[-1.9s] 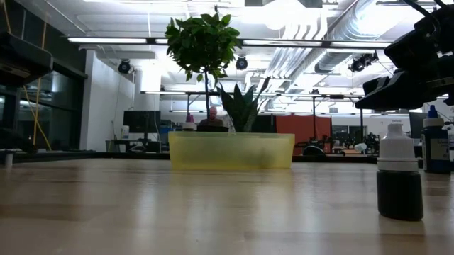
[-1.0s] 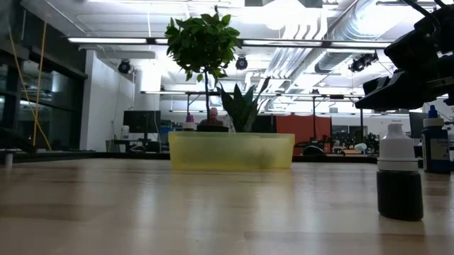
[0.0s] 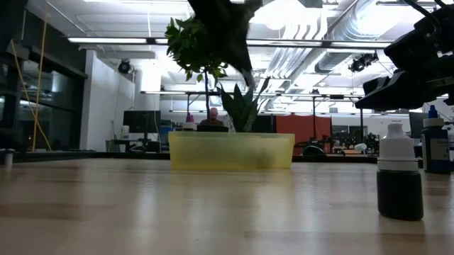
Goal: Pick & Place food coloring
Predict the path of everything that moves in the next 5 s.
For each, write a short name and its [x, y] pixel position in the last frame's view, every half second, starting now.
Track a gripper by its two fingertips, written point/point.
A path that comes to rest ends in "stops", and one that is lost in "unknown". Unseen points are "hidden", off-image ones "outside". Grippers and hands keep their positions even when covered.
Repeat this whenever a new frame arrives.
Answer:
small dropper bottle with white cap: [249, 79] [261, 103] [270, 124] [275, 139] [277, 150] [279, 155] [279, 156] [279, 157] stops
robot's left gripper: [248, 72]/[250, 71] [260, 101]/[262, 100] [269, 118]/[271, 117] [275, 133]/[277, 133] [277, 141]/[279, 141] [276, 144]/[279, 144] [275, 144]/[277, 144] [274, 146]/[276, 146] [275, 145]/[280, 145] [278, 139]/[285, 139] [280, 119]/[286, 119]

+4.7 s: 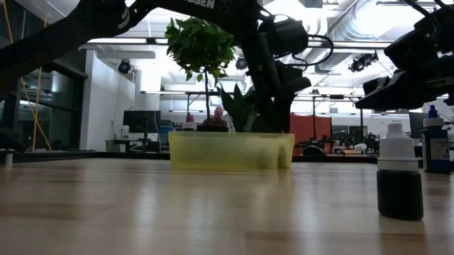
green-labelled food coloring bottle: [399, 174] [399, 174] [399, 174] [399, 174] [399, 174] [399, 174] [399, 174] [399, 174] [428, 177] [433, 178] [435, 177]
robot's left gripper: [279, 131]/[286, 132] [281, 106]/[288, 105] [289, 80]/[296, 75] [271, 47]/[273, 39] [246, 2]/outside [297, 4]/outside [359, 107]/[370, 97] [382, 122]/[398, 112] [414, 167]/[440, 165] [430, 160]/outside [437, 157]/outside

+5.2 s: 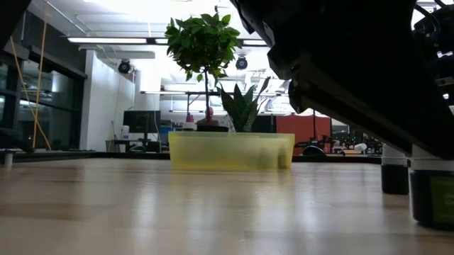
green-labelled food coloring bottle: [436, 176] [428, 129] [380, 44] [309, 56] [264, 67] [237, 110] [235, 135] [240, 151] [243, 155] [245, 158] [248, 159]
robot's left gripper: [443, 156]/outside [430, 114]/[439, 111] [382, 32]/[388, 28] [309, 43]/[312, 41] [265, 60]/[267, 60] [239, 102]/[240, 102] [235, 126]/[237, 125] [247, 142]/[248, 142] [253, 148]/[254, 148] [253, 147]/[256, 147] [254, 138]/[258, 138]

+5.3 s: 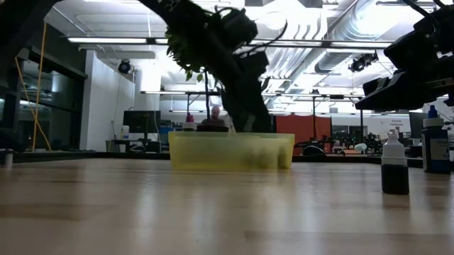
dark food coloring bottle with white cap: [394, 165] [394, 165] [394, 165] [394, 165] [394, 165] [394, 165] [394, 165] [394, 165] [394, 165] [394, 165] [392, 139]
robot's left gripper: [265, 117]/[269, 116] [289, 57]/[289, 52] [333, 28]/[334, 21] [397, 76]/[405, 68] [394, 107]/[395, 107] [395, 129]/[397, 133] [403, 146]/[406, 150] [406, 150]/[409, 155] [403, 151]/[406, 155] [404, 151]/[406, 154] [401, 141]/[403, 141]

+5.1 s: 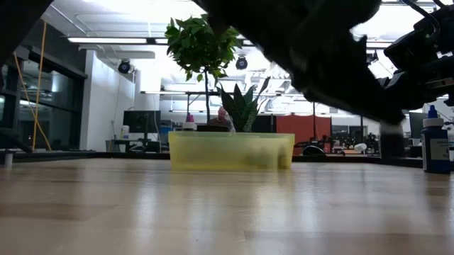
dark food coloring bottle with white cap: [392, 134] [334, 72] [266, 77] [236, 109] [235, 129] [235, 146] [235, 154] stops
robot's left gripper: [398, 123]/[401, 122] [338, 65]/[341, 62] [271, 69]/[273, 67] [239, 99]/[241, 98] [235, 122]/[237, 121] [243, 143]/[245, 143] [246, 144]/[248, 145] [248, 148]/[251, 149] [251, 145]/[254, 146] [247, 137]/[254, 138] [260, 88]/[265, 83]

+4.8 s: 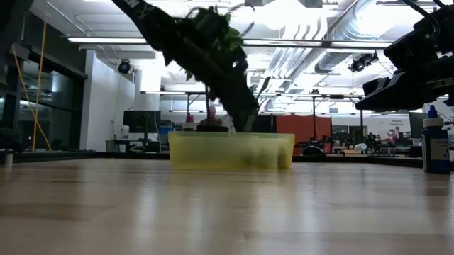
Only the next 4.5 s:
robot's left gripper: [252, 109]/[259, 108] [279, 50]/[278, 40] outside outside outside outside outside outside outside outside

